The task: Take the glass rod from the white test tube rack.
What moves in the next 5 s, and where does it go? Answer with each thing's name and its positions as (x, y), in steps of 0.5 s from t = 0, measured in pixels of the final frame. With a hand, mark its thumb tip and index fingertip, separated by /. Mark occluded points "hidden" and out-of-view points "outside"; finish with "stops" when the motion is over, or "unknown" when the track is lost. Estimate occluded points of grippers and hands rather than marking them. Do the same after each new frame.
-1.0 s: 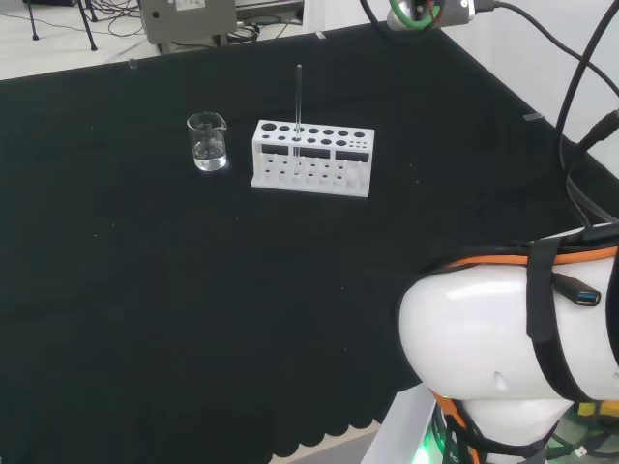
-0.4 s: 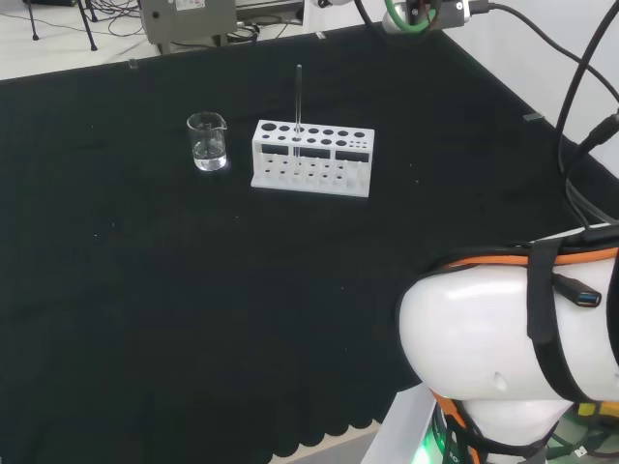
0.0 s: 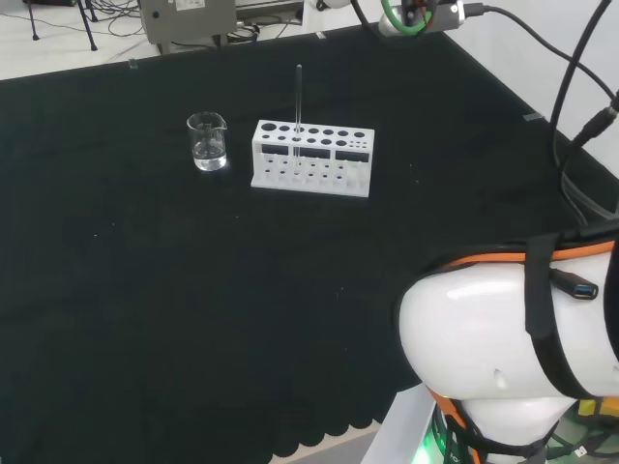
five-fingered robot hand: (312, 3)/(320, 0) (300, 5)/(310, 0) (296, 4)/(305, 0) (293, 3)/(302, 0) (288, 9)/(297, 0) (292, 14)/(300, 0) (295, 50)/(302, 22) (293, 65)/(300, 40) (290, 75)/(296, 50) (282, 83)/(287, 58) (280, 85)/(280, 62)

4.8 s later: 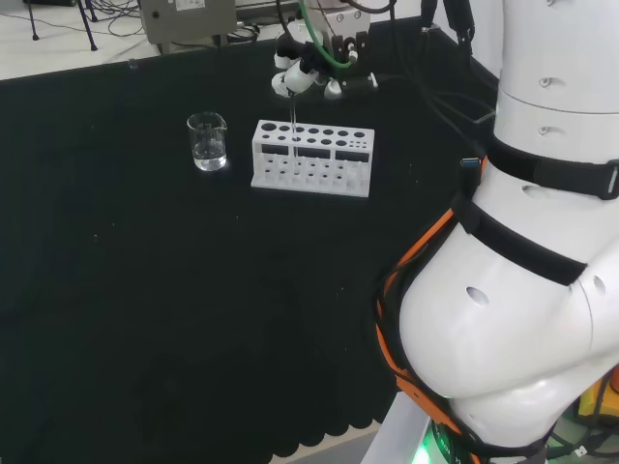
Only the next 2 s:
clear glass rod: (293, 120) (294, 120) (294, 120) (292, 103) (295, 84)
five-fingered robot hand: (279, 86)/(280, 62) (282, 84)/(280, 63) (285, 82)/(280, 65) (280, 65)/(276, 46) (284, 45)/(280, 25)

